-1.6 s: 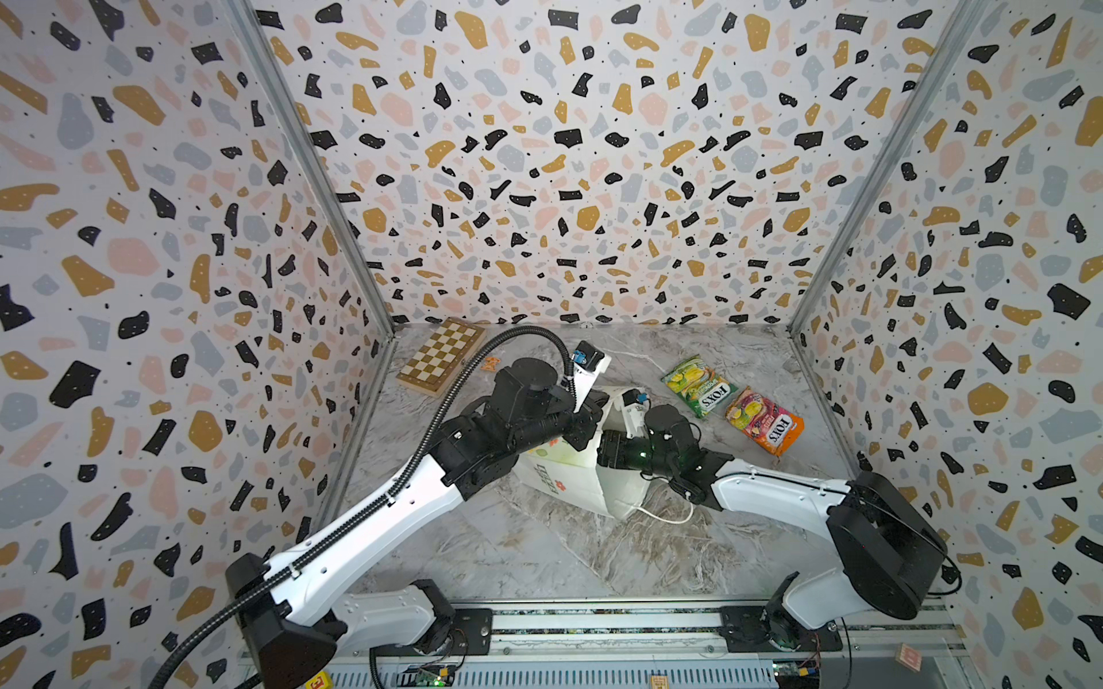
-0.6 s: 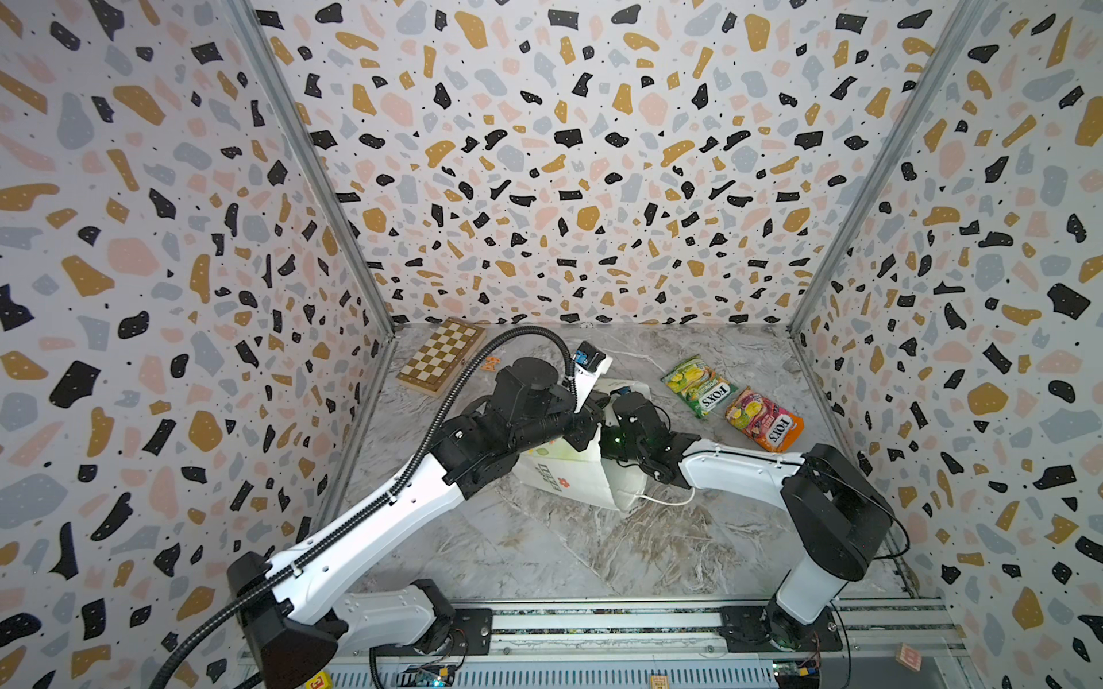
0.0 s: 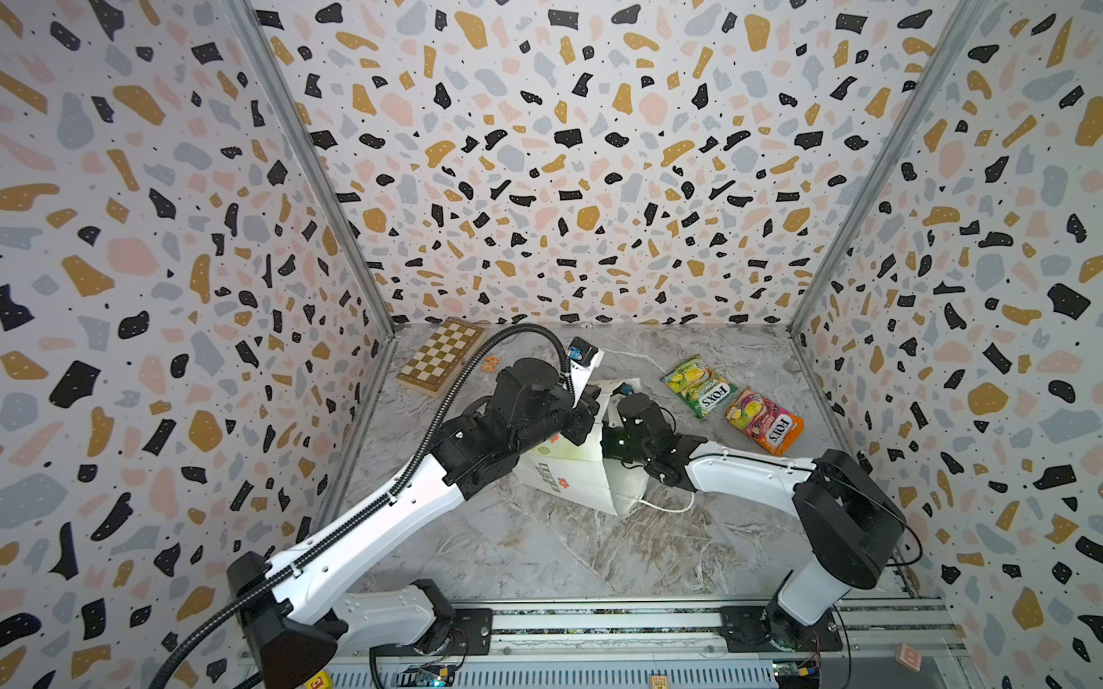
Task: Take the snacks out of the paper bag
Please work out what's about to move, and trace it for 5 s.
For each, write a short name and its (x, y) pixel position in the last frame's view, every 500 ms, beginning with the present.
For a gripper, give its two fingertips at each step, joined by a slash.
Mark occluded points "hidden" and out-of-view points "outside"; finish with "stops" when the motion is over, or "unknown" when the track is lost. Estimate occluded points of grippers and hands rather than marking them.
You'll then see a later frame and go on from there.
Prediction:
green and yellow candy packet: hidden hidden (624, 436) (657, 429) (707, 415) (698, 417) (685, 415) (675, 412) (677, 420) (677, 429) (679, 431)
robot's left gripper: (599, 391)/(600, 392) (588, 386)/(589, 387) (582, 383)/(583, 384) (580, 382)/(580, 382) (581, 384)/(581, 384) (583, 387)/(584, 387) (580, 388)/(581, 389) (581, 391)/(582, 392) (587, 402)/(588, 403) (587, 410)/(588, 410) (588, 414)/(589, 414)
robot's right gripper: (577, 433)/(578, 433) (604, 426)/(605, 426) (631, 423)/(631, 423) (664, 417)/(665, 417) (712, 398)/(712, 398) (720, 407)/(720, 407) (681, 400)/(682, 400) (682, 395)/(682, 395) (689, 415)/(689, 415) (693, 422)/(700, 425) (701, 406)/(717, 410)

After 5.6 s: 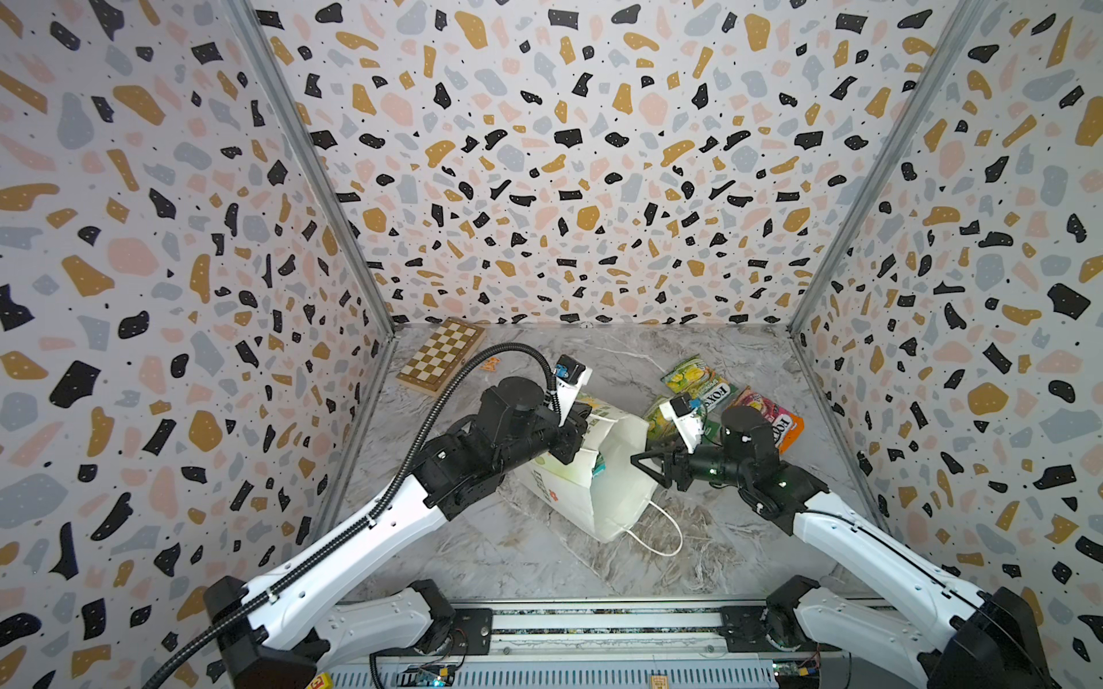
white paper bag: (591, 469) (574, 481) (573, 477) (575, 470) (576, 466) (576, 464) (576, 461) (576, 458) stops
teal candy packet: (589, 463) (571, 482) (570, 479) (573, 469) (575, 464) hidden hidden hidden hidden (572, 458) (576, 462)
robot's left gripper: (589, 409)/(590, 409) (588, 404)/(589, 405) (585, 396)/(586, 396) (587, 388)/(588, 388) (588, 386)/(589, 386) (590, 390)/(591, 390) stops
robot's right gripper: (632, 461)/(642, 450) (600, 495)/(611, 483) (617, 479)/(632, 466) (605, 502)/(615, 486) (587, 511)/(599, 498) (574, 476)/(591, 469) (572, 451)/(591, 450) (570, 440)/(590, 441) (568, 438)/(585, 438) (570, 436)/(577, 434) (574, 432)/(575, 432)

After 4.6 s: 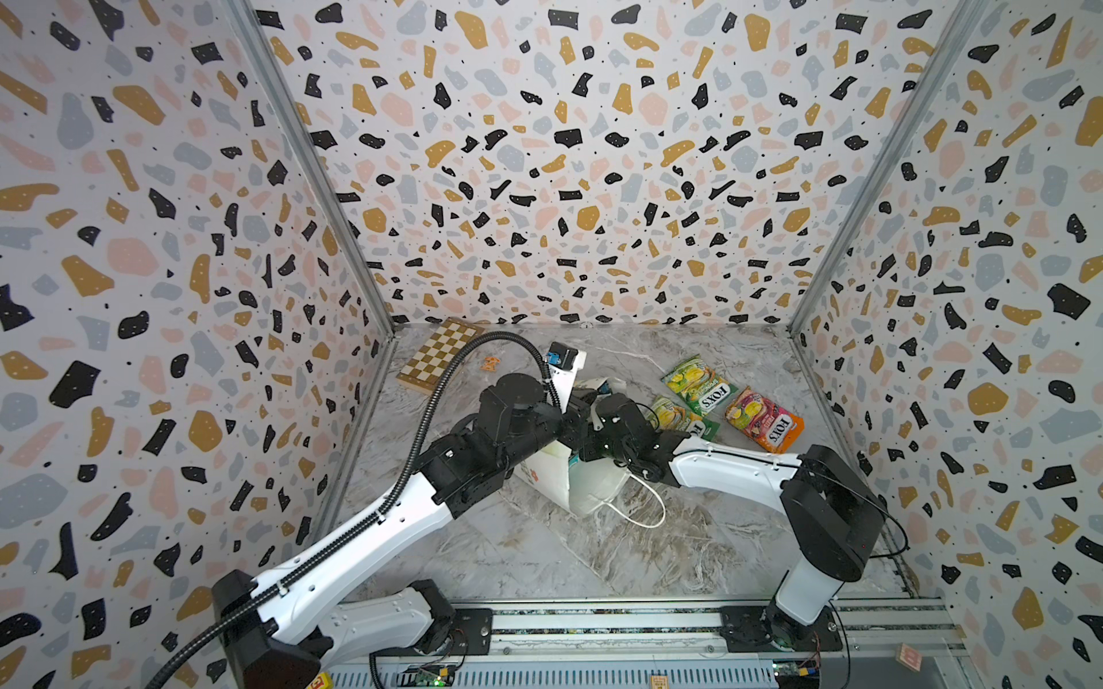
white paper bag: (574, 451) (576, 451) (579, 449) (585, 443) (582, 436) (570, 429) stops
green and yellow candy packet: hidden hidden (577, 441) (580, 432) (579, 413) (571, 376) (588, 322) (639, 291) (654, 326) (633, 360) (632, 382)
teal candy packet: (572, 458) (577, 462) (582, 466) (590, 470) (592, 465) (585, 448) (581, 443) (580, 442) (581, 440) stops
teal candy packet: hidden hidden hidden hidden (597, 470) (591, 452) (587, 446) (586, 446) (589, 448) hidden hidden
robot's left gripper: (597, 395)/(598, 395) (595, 394)/(596, 394) (586, 388)/(587, 388) (573, 385)/(574, 385) (559, 372)/(560, 372) (535, 344)/(536, 344) (527, 332)/(528, 333) stops
robot's right gripper: (572, 434)/(575, 434) (574, 430)/(575, 430) (592, 441)/(592, 441) (600, 424)/(600, 424) (599, 382)/(599, 382) (592, 339)/(592, 338) (598, 280)/(598, 280) (664, 246)/(664, 246) (668, 299)/(668, 299) (643, 341)/(643, 341) (646, 388)/(646, 388)

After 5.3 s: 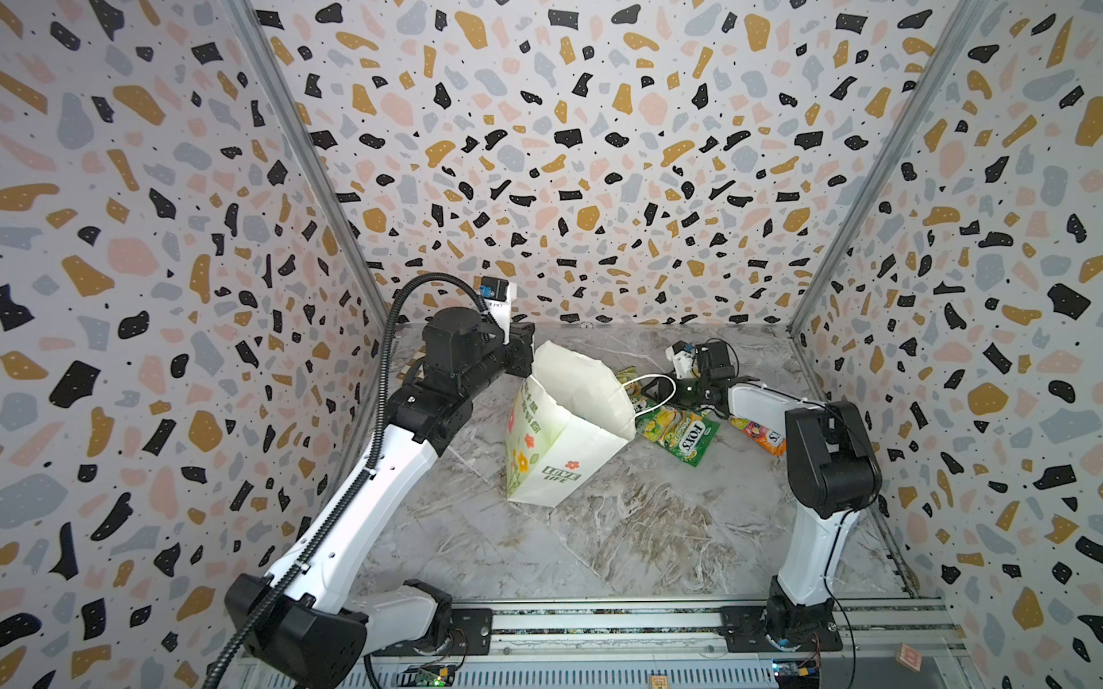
white paper bag: (567, 425) (553, 415) (539, 404) (526, 393) (544, 420) (549, 433) (546, 429) stops
teal candy packet: hidden hidden hidden (536, 401) (549, 421) (553, 432) (553, 431) hidden hidden hidden hidden
robot's left gripper: (533, 327)/(534, 327) (542, 324)/(543, 325) (559, 307)/(559, 307) (566, 323)/(566, 324) (568, 367)/(569, 367) (570, 367)/(571, 367) (569, 358)/(569, 358) (573, 361)/(574, 362) (575, 368)/(575, 369) stops
robot's right gripper: (643, 390)/(654, 393) (629, 402)/(645, 403) (567, 452)/(579, 452) (534, 436)/(547, 436) (601, 429)/(618, 430) (596, 436)/(611, 431) (556, 459)/(571, 455) (545, 428)/(560, 430) (543, 416)/(558, 419) stops

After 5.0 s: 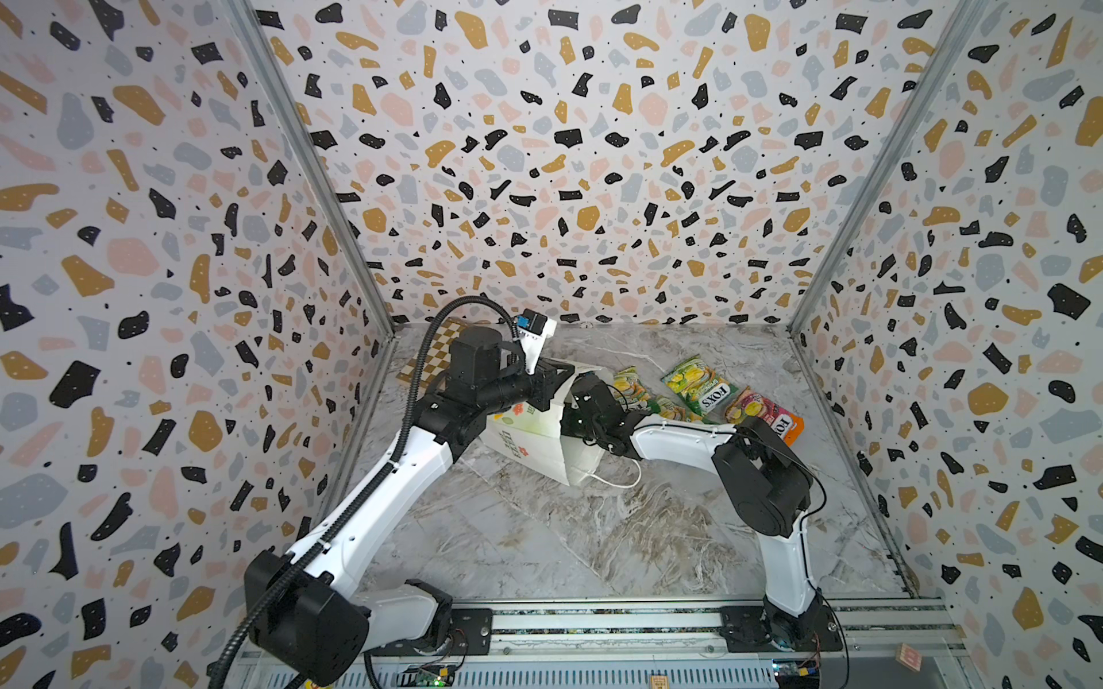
teal candy packet: hidden hidden hidden (562, 436) (566, 435) (577, 425) (608, 417) (680, 405) (736, 421) (727, 449) (725, 460)
robot's left gripper: (575, 370)/(575, 371) (575, 371)/(575, 371) (576, 371)/(577, 372) (568, 371)/(568, 371) (557, 364)/(557, 364) stops
robot's right gripper: (543, 412)/(561, 417) (540, 415)/(559, 420) (538, 419)/(543, 420) (554, 423)/(555, 423) (570, 417)/(571, 417) (587, 410)/(588, 410) (619, 408)/(619, 408) (684, 383)/(685, 383) (746, 399)/(746, 399) (730, 435)/(731, 435) (741, 443)/(742, 443)

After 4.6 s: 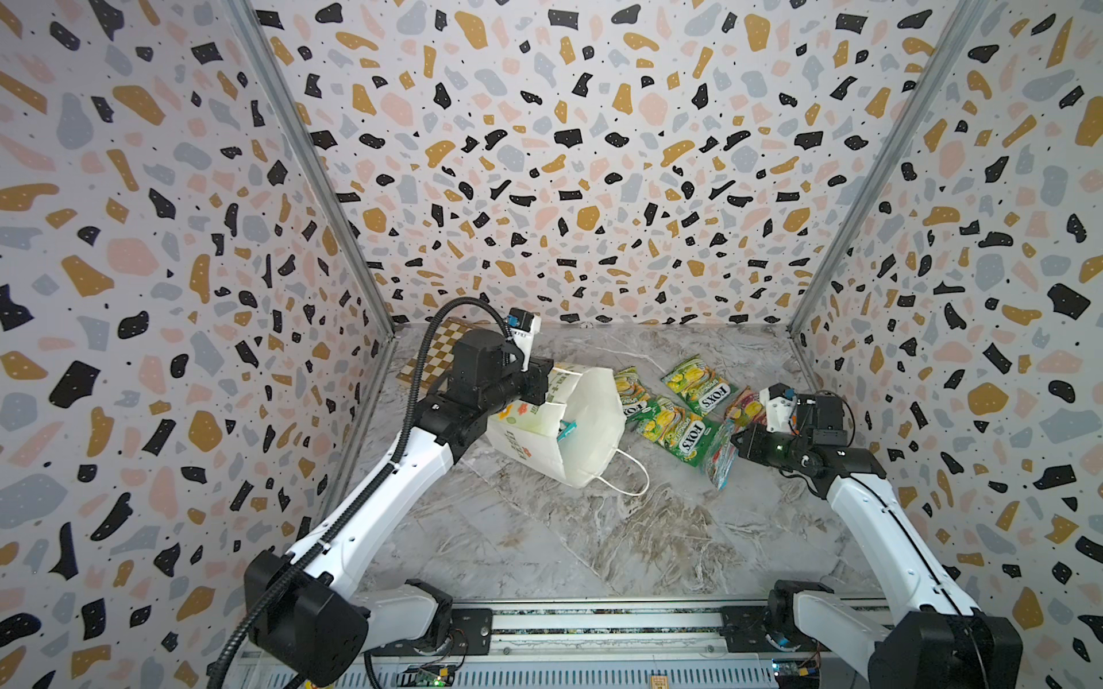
robot's right gripper: (731, 437)/(731, 437) (743, 447)/(743, 447) (748, 448)/(770, 456) (731, 429)/(753, 436) (642, 440)/(656, 437) (577, 456)/(590, 450) (554, 462)/(570, 459) (551, 449)/(570, 452) (549, 436)/(567, 442) (548, 430)/(550, 431) (556, 422)/(556, 422)

